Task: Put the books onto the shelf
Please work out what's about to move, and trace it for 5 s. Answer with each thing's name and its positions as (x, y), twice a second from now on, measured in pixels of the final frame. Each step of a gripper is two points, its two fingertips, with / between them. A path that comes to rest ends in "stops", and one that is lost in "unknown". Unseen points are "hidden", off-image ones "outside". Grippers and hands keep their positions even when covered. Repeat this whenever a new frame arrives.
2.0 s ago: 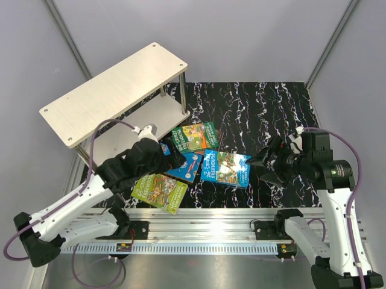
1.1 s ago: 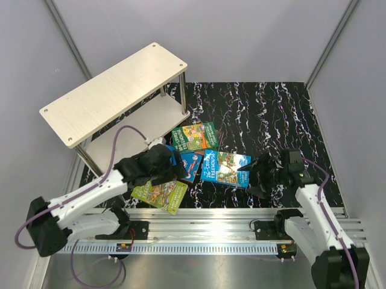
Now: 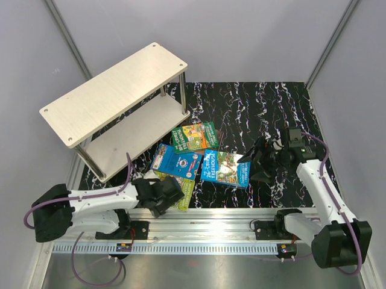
lime green 65-Storey Treehouse book: (169, 190) (177, 189) (197, 185) (192, 184) (191, 184) (191, 184) (193, 186) (197, 193) (201, 198) (203, 199) (204, 200)
dark green 104-Storey Treehouse book: (195, 137) (196, 135) (198, 128) stops
light blue 26-Storey Treehouse book: (226, 169) (227, 167) (232, 164) stops
blue book with round logo: (177, 161) (179, 159) (186, 154) stops
dark Tale of Two Cities book: (200, 140) (200, 137) (201, 129) stops
robot's left gripper: (166, 210)/(182, 197) (178, 209)/(194, 195) (210, 207)/(213, 203) (214, 222)/(216, 221) (167, 229)/(189, 224) (151, 217)/(170, 206) (169, 205)/(188, 198) (177, 198)/(196, 190) (185, 197)/(205, 191) (189, 197)/(209, 191) (191, 197)/(210, 192)
robot's right gripper: (238, 162)/(251, 177) (235, 175)/(251, 187) (234, 180)/(250, 190) (234, 184)/(250, 194) (213, 157)/(227, 168) (191, 155)/(205, 163) (192, 164)/(204, 170) (205, 200)/(217, 206) (207, 200)/(220, 207) (210, 199)/(222, 206) (218, 213)/(222, 215)

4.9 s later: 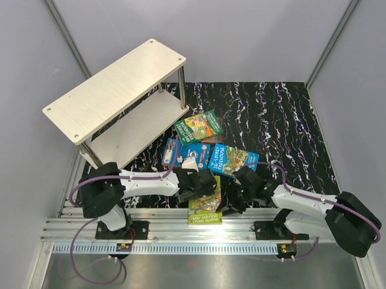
lime green 65-Storey Treehouse book: (204, 200) (202, 200) (203, 198) (211, 201) (220, 204) (227, 204) (240, 187) (180, 122) (133, 91) (108, 102) (94, 102)
robot's left gripper: (190, 197)/(210, 192) (188, 199)/(207, 193) (186, 200)/(205, 193) (190, 211)/(207, 203) (206, 213)/(218, 203) (211, 209)/(218, 204) (226, 193)/(229, 193) (185, 128)/(190, 126) (114, 100)/(118, 96) (100, 116)/(103, 112) (82, 118)/(84, 114)
robot's right gripper: (217, 211)/(223, 214) (218, 212)/(218, 212) (216, 206)/(217, 206) (221, 202)/(222, 203) (227, 205)/(227, 206) (228, 208)/(229, 208) (235, 199)/(246, 209) (250, 186)/(261, 196) (251, 189)/(262, 198) (250, 191)/(261, 201) (249, 192)/(260, 202)

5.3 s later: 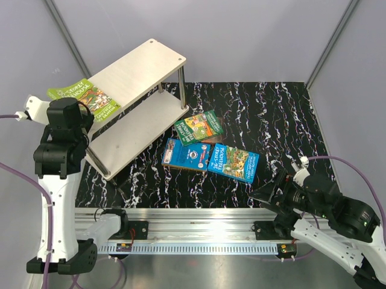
dark green 104-Storey Treehouse book: (198, 128) (198, 128) (198, 128) (198, 128) (198, 128) (198, 128) (198, 128) (199, 128) (203, 128) (211, 132) (214, 135)
robot's left gripper: (82, 118)/(84, 112) (72, 130)/(87, 108) (68, 153)/(81, 130) (87, 159)/(98, 140) (114, 146)/(127, 131) (162, 151)/(182, 146) (173, 144)/(192, 140) (175, 132)/(192, 129) (182, 126)/(198, 122) (196, 126)/(212, 124) (198, 127)/(214, 124)
robot's right gripper: (249, 193)/(260, 203) (251, 195)/(262, 205) (242, 194)/(256, 204) (209, 157)/(228, 165) (224, 131)/(240, 144) (216, 119)/(229, 132) (217, 111)/(231, 122) (210, 110)/(220, 123) (214, 116)/(223, 129) (218, 137)/(228, 148) (224, 143)/(227, 145)

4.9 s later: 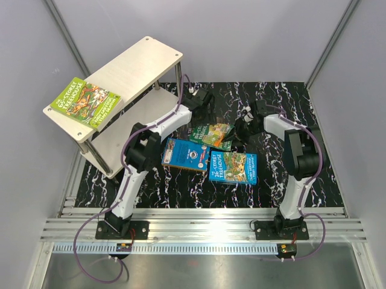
dark green 104-Storey Treehouse book: (212, 135) (232, 128) (246, 118) (249, 116) (249, 119) (191, 110) (92, 89) (82, 91) (83, 97) (84, 102) (83, 103)
robot's left gripper: (197, 126)/(214, 124) (192, 128)/(212, 126) (203, 124)/(222, 116) (230, 130)/(251, 118) (245, 118)/(249, 115) (214, 112)/(218, 109) (101, 92)/(104, 87) (85, 96)/(88, 91) (84, 100)/(86, 95) (78, 109)/(88, 85) (68, 108)/(81, 84)
robot's right gripper: (224, 142)/(226, 145) (240, 135)/(243, 138) (249, 138)/(250, 142) (252, 126)/(251, 131) (254, 136)/(252, 141) (260, 127)/(250, 148) (256, 135)/(249, 153) (254, 142)/(249, 160) (251, 139)/(248, 158) (249, 138)/(246, 156) (248, 138)/(245, 157)

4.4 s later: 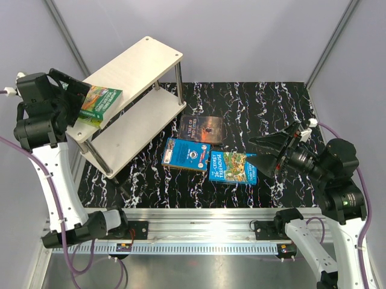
light blue 26-Storey Treehouse book: (233, 167) (233, 167) (233, 167) (233, 167) (233, 167) (233, 167) (236, 169) (236, 172) (232, 178) (232, 170) (232, 162)
robot's left gripper: (78, 108)/(88, 85) (70, 110)/(83, 85) (61, 116)/(75, 90) (68, 118)/(79, 92) (142, 71)/(158, 53) (195, 143)/(212, 137) (213, 157)/(230, 153) (219, 158)/(235, 154) (220, 157)/(236, 153) (217, 160)/(233, 156) (208, 147)/(225, 141)
robot's right gripper: (249, 138)/(246, 156) (248, 138)/(245, 156) (247, 142)/(244, 160) (244, 148)/(245, 165) (242, 153)/(247, 171) (243, 141)/(258, 158) (258, 150)/(272, 165) (251, 159)/(262, 174) (240, 171)/(253, 183) (249, 180)/(249, 180) (248, 169)/(248, 170)

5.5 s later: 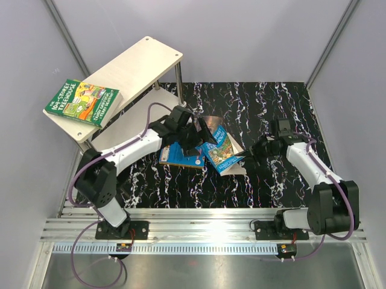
light blue 26-Storey Treehouse book: (223, 151) (222, 149) (224, 148) (201, 133) (143, 97) (93, 69) (85, 86) (83, 95) (85, 96) stops
robot's left gripper: (201, 152)/(217, 142) (206, 158)/(220, 148) (218, 139)/(221, 137) (223, 117)/(226, 115) (149, 67)/(153, 65) (75, 64)/(78, 59) (61, 82)/(64, 77) (61, 97)/(65, 87) (48, 109)/(60, 84) (47, 107)/(60, 81) (101, 58)/(114, 35)
robot's right gripper: (237, 157)/(238, 158) (233, 159)/(233, 160) (237, 143)/(241, 165) (250, 139)/(257, 155) (246, 149)/(246, 149) (241, 158)/(241, 158) (239, 160)/(239, 160) (238, 161)/(238, 161) stops

